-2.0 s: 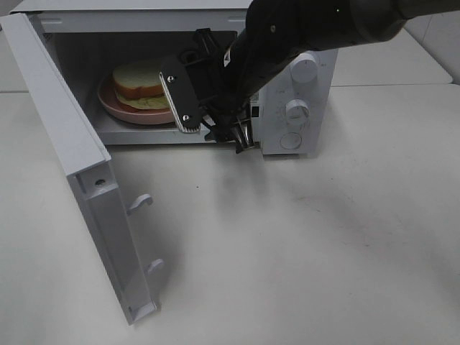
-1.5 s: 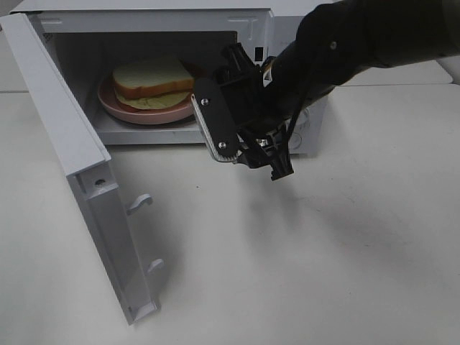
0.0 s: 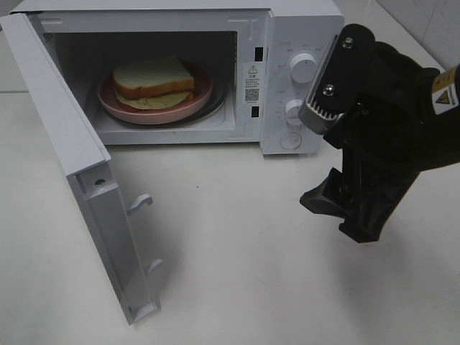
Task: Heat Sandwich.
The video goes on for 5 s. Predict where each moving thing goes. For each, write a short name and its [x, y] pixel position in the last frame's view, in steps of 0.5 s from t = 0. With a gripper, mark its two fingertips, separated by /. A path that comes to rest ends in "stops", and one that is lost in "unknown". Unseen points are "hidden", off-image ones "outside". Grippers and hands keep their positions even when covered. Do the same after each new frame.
right gripper: [302, 198]/[305, 204] [359, 241]/[362, 248] outside outside outside outside outside outside outside outside outside

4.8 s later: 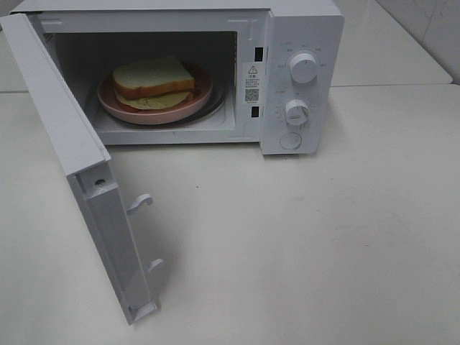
white microwave door: [75, 158] [75, 158] [75, 158] [75, 158] [75, 158] [75, 158] [87, 151] [107, 140] [130, 121] [144, 100] [145, 91]
left gripper: outside outside outside outside outside outside outside [75, 117]/[78, 123] [116, 103]/[119, 109] [167, 82]/[171, 86] [206, 68]/[210, 71]

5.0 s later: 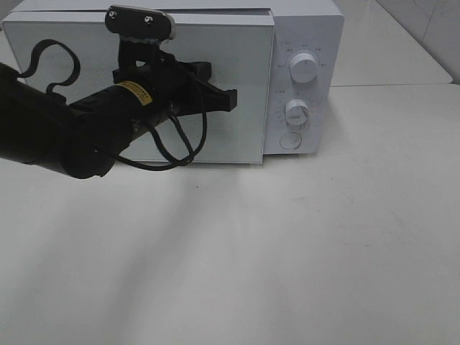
left gripper: [206, 68]/[210, 71] [234, 70]/[239, 72] [240, 73]/[245, 75] [231, 104]/[237, 105] [219, 155]/[226, 153] [207, 206]/[214, 202] [123, 200]/[131, 194] [62, 188]/[70, 180] outside outside outside

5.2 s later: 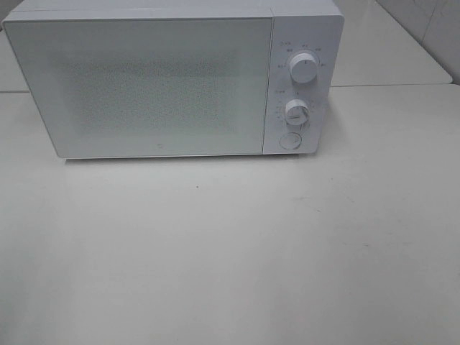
right gripper: outside outside outside outside outside outside outside outside outside [441, 78]/[446, 68] [413, 91]/[427, 84]

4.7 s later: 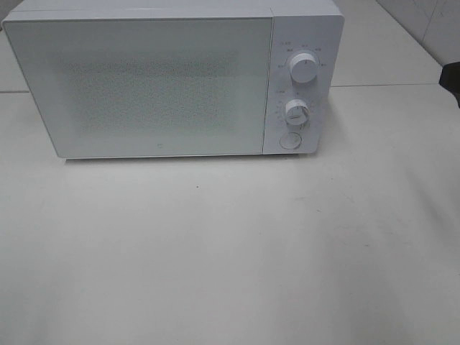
right gripper: [441, 78]/[446, 68] [394, 100]/[415, 95] [326, 119]/[350, 122] [290, 112]/[322, 116] [273, 115]/[311, 115] [273, 111]/[312, 112] [280, 111]/[310, 112] [286, 111]/[308, 112] [286, 111]/[308, 112] [287, 108]/[306, 116] [292, 103]/[303, 121]

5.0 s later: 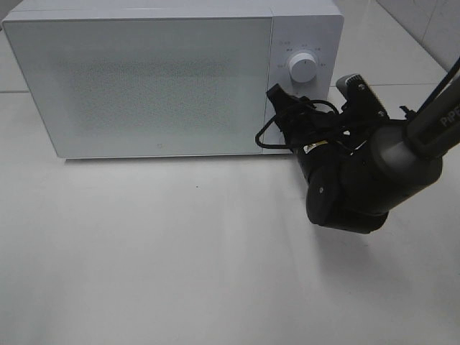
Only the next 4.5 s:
right gripper: [292, 103]/[303, 121] [296, 102]/[298, 122] [300, 101]/[294, 122] [300, 101]/[294, 122] [299, 99]/[293, 128] [292, 98]/[287, 125] [284, 97]/[280, 121] [283, 106]/[282, 126] [310, 157]/[314, 165] [353, 189]/[359, 199]

